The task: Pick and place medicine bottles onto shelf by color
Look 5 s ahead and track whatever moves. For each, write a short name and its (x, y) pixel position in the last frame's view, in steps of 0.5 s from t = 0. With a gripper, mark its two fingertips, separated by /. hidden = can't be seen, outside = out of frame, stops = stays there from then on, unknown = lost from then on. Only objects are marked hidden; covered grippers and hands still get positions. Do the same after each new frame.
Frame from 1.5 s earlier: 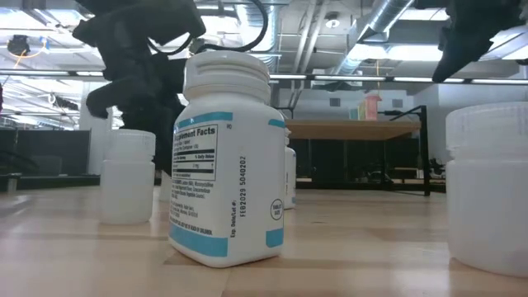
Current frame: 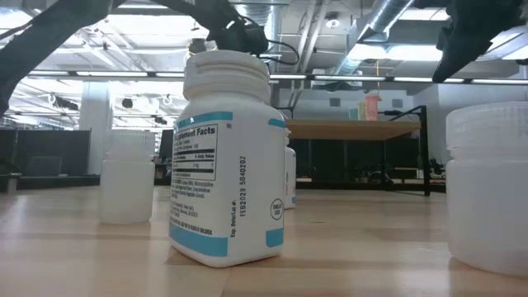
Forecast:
robot's left gripper: (252, 117)/(256, 116) (254, 115)/(262, 113) (266, 93)/(274, 91) (253, 67)/(256, 62) (252, 47)/(252, 35) (251, 7)/outside outside (142, 16)/outside (125, 94)/(94, 69) (111, 150)/(74, 132) (134, 164)/(106, 155)
robot's right gripper: (441, 73)/(437, 81) (441, 73)/(437, 81) (441, 73)/(437, 81) (441, 73)/(437, 81) (442, 73)/(438, 81) (442, 73)/(438, 81) (449, 77)/(445, 85) (462, 72)/(457, 81) (466, 69)/(459, 79) (465, 70)/(459, 80) (468, 86)/(461, 93)

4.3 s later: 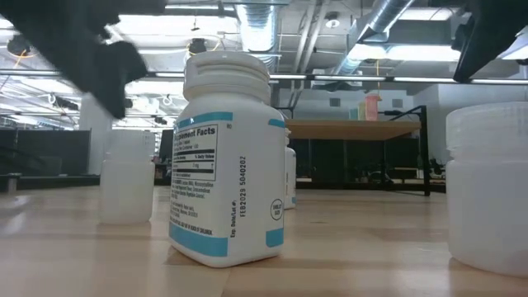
small translucent white bottle: (128, 177) (128, 177) (128, 177) (128, 177) (140, 139) (203, 63) hidden hidden hidden hidden hidden
robot's left gripper: (120, 118)/(90, 95) (132, 158)/(102, 145) (141, 173)/(114, 165) (154, 168)/(130, 159) (143, 161)/(128, 157) (216, 61)/(206, 53) (266, 60)/(265, 56) (259, 98)/(262, 96) (257, 103)/(260, 101) (258, 103)/(262, 100) (258, 102)/(263, 99)
robot's right gripper: (465, 69)/(459, 79) (467, 80)/(460, 88) (467, 92)/(460, 98) stops

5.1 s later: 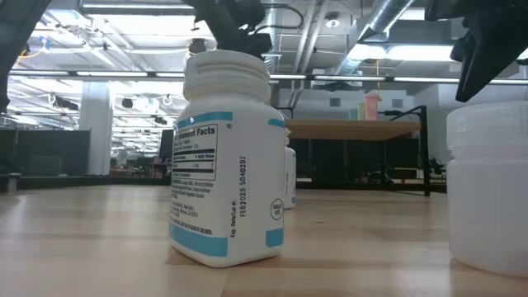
small translucent white bottle: (497, 189) (497, 189) (497, 189) (497, 189) (497, 189) (497, 189) (503, 190) (505, 191) (503, 186) (450, 156) (363, 111)
robot's left gripper: (260, 97)/(266, 94) (276, 54)/(281, 48) (266, 39)/(267, 28) (310, 23)/(307, 3) (377, 36)/(380, 4) (421, 92)/(452, 52) (496, 156)/outside (524, 159)/outside outside (488, 30)/(510, 3) (345, 26)/(346, 17)
robot's right gripper: (469, 93)/(462, 99) (469, 93)/(463, 99) (469, 93)/(463, 100) (501, 90)/(489, 97) outside outside stops

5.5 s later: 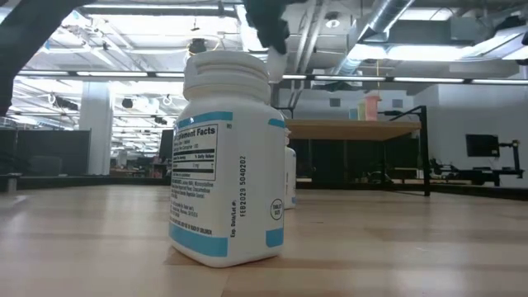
small translucent white bottle: (276, 65) (259, 72) hidden hidden hidden hidden hidden hidden hidden hidden hidden
robot's left gripper: (286, 59)/(284, 54) (261, 70)/(258, 64) (251, 78)/(249, 72) (246, 66)/(244, 60) (246, 78)/(244, 72) (268, 87)/(269, 84) (269, 99)/(270, 97) (270, 102)/(271, 100) (265, 104)/(266, 102) (270, 94)/(272, 92) (264, 58)/(264, 50)

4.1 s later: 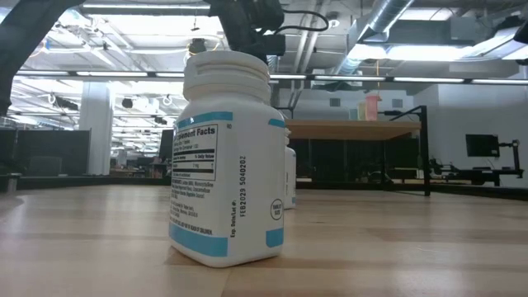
white bottle with blue label: (275, 169) (275, 169) (275, 169) (275, 169) (275, 169) (275, 169) (275, 169) (293, 169) (340, 170) (352, 171) (352, 171)
robot's left gripper: (264, 104)/(265, 103) (273, 84)/(275, 82) (252, 57)/(250, 49) (234, 8)/outside outside (143, 47)/(134, 35) (189, 120)/(180, 115) (243, 176)/(244, 176) (316, 170)/(325, 172) (302, 154)/(307, 154) (234, 136)/(231, 136)
robot's right gripper: outside outside outside outside (452, 50)/(441, 64) (358, 55)/(356, 64) (352, 68)/(351, 76) (363, 79)/(363, 87) (375, 83)/(374, 91) (397, 96)/(395, 103) (393, 95)/(391, 103)

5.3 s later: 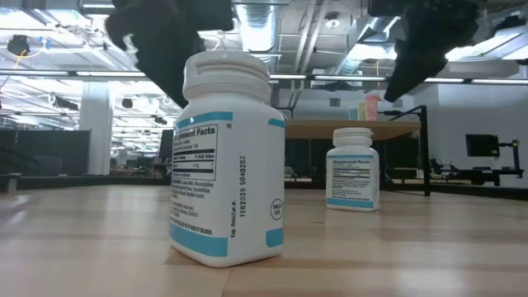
white bottle with blue label: (352, 171) (352, 171) (352, 171) (355, 171) (357, 171) (357, 171) (325, 92) (310, 47) (307, 60) (306, 86) (305, 101)
robot's left gripper: (209, 122)/(204, 122) (190, 89)/(186, 88) (178, 90)/(173, 90) stops
robot's right gripper: (388, 91)/(386, 99) (361, 71)/(362, 92) (348, 116)/(355, 128) (338, 141)/(347, 150) (344, 153)/(349, 157) (349, 156)/(350, 157) (320, 83)/(320, 89) (303, 35)/(304, 39) (297, 68)/(299, 72) (298, 99)/(300, 101) (300, 100)/(302, 102)

